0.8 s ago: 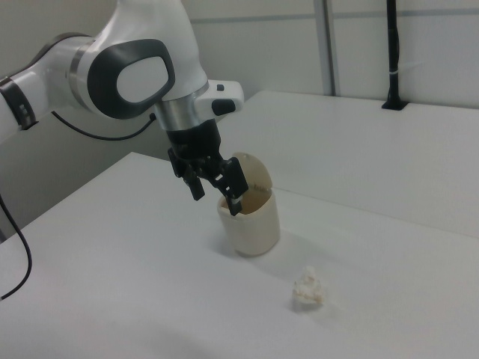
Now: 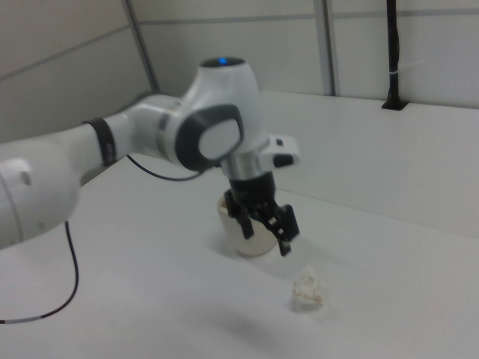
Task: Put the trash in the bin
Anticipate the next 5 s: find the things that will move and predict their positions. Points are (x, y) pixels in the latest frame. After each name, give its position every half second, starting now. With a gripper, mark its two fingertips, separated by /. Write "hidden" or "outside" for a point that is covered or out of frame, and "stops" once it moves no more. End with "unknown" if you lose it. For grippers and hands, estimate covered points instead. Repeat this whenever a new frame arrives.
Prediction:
crumpled white paper: (308, 288) (308, 288) (308, 289) (300, 273) (280, 237) (261, 201) (251, 198) (248, 213) (245, 221) stops
gripper: (284, 251)/(251, 237) (316, 294)/(287, 281) (315, 297)/(291, 286) (305, 293)/(300, 291) (288, 257)/(288, 257) (257, 202)/(256, 202) (234, 176)/(231, 176) (243, 189)/(222, 186) (228, 189)/(194, 182) (225, 196)/(194, 185) (214, 199)/(183, 189)

